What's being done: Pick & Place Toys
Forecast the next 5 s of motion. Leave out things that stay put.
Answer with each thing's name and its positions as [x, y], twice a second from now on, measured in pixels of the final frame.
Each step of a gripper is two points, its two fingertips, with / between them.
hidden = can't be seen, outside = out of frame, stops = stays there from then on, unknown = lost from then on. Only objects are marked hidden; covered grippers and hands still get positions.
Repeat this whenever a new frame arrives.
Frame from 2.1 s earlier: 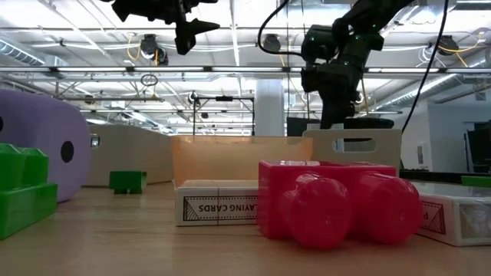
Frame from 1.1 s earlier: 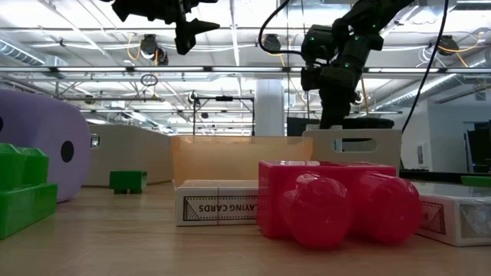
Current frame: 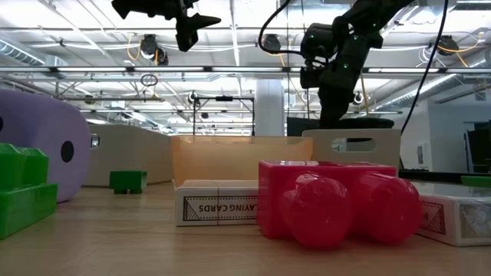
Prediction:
robot's left gripper: [220, 20]/outside [220, 20]/outside [219, 20]/outside [165, 37]/[161, 11] [137, 40]/[127, 13] [135, 39]/[132, 13] [159, 36]/[163, 8] [190, 72]/[192, 56] [206, 104]/[209, 94] [217, 123]/[227, 118] [219, 142]/[235, 138]
robot's right gripper: [320, 129]/[321, 131] [321, 128]/[322, 128] [288, 72]/[291, 74] [289, 38]/[293, 44] [273, 23]/[276, 32] [265, 25]/[268, 35] outside/[275, 9] outside/[257, 9] [255, 29]/[257, 38] [274, 50]/[277, 57] [301, 49]/[304, 55]

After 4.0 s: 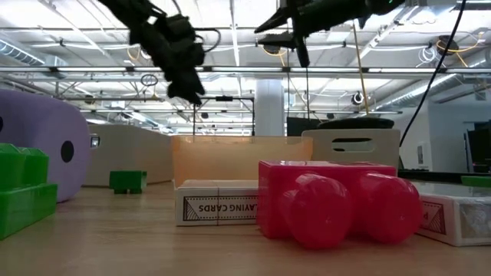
robot's left gripper: [206, 104]/[209, 94] [217, 123]/[227, 118] [219, 142]/[235, 138] [208, 152]/[226, 150] [203, 159]/[221, 158] [202, 159]/[212, 158] [207, 159]/[209, 158] [209, 154]/[209, 154] [214, 98]/[214, 98] [227, 35]/[227, 35] [229, 22]/[229, 22]
robot's right gripper: [255, 29]/[257, 38] [274, 50]/[277, 57] [301, 49]/[304, 55] [304, 54]/[307, 59] [304, 54]/[307, 59] [304, 54]/[307, 59] [304, 54]/[307, 60] [304, 54]/[307, 59] [301, 47]/[303, 53] [269, 23]/[268, 38] outside/[246, 26]

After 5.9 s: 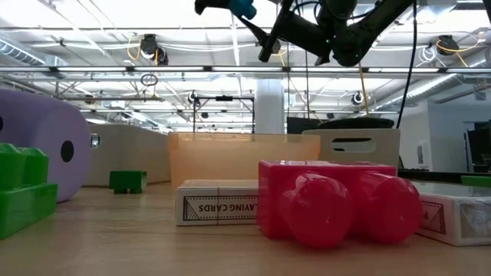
blue toy block: [242, 6] [244, 2] [245, 2] [249, 0] [263, 0] [245, 6] [229, 53] [219, 92] [218, 117] [222, 133] hidden
robot's left gripper: [239, 5]/[239, 5] [240, 3]/[240, 3] [240, 4]/[241, 2] outside outside [196, 15]/[197, 2] [193, 7]/outside outside outside outside outside
robot's right gripper: outside/[241, 8] outside/[243, 0] outside outside outside outside [227, 36]/[228, 49] [218, 69]/[221, 75] [220, 113]/[221, 115] [226, 133]/[225, 133] [227, 150]/[226, 150]

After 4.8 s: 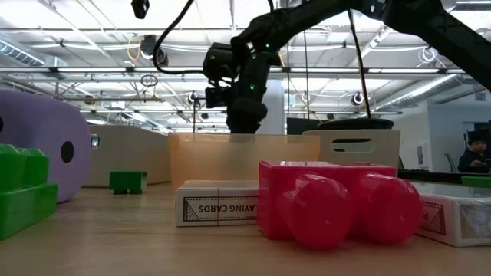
robot's left gripper: outside outside outside outside outside outside [177, 7]/outside [179, 46]/[179, 31] [179, 45]/[179, 31] [196, 38]/[196, 24] [205, 45]/[205, 30]
robot's right gripper: [234, 150]/[233, 150] [225, 148]/[225, 147] [222, 149]/[222, 148] [222, 149]/[221, 148] [221, 145]/[221, 144] [208, 98]/[213, 102] [196, 29]/[202, 38] [189, 15]/[196, 26] [229, 27]/[234, 39] [279, 72]/[285, 80] [268, 95]/[270, 97]

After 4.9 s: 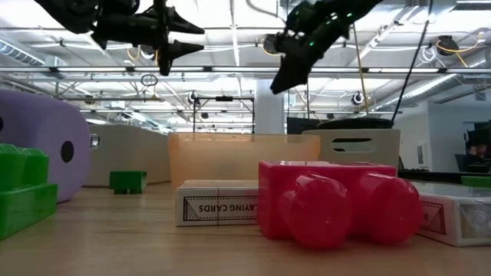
robot's left gripper: [205, 46]/[205, 31] [204, 40]/[203, 24] [203, 34]/[200, 17] [202, 30]/[198, 12] stops
robot's right gripper: [271, 87]/[273, 90] [257, 114]/[259, 114] [256, 127]/[261, 129] [257, 141]/[264, 142] [260, 156]/[269, 157] [263, 162]/[272, 162] [264, 162]/[272, 162] [266, 162]/[271, 162] [268, 164]/[271, 164] [269, 149]/[278, 151] [249, 139]/[264, 146]

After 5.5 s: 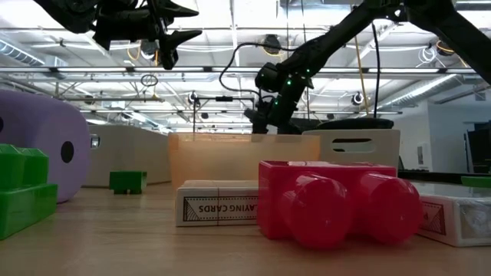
robot's right gripper: [254, 145]/[270, 150] [254, 156]/[270, 160] [255, 157]/[271, 160] [264, 161]/[280, 162] [254, 155]/[270, 159] [253, 164]/[270, 167] [257, 165]/[269, 167] [257, 155]/[266, 156] [242, 89]/[248, 96] [220, 33]/[223, 44] [210, 15]/[213, 28]

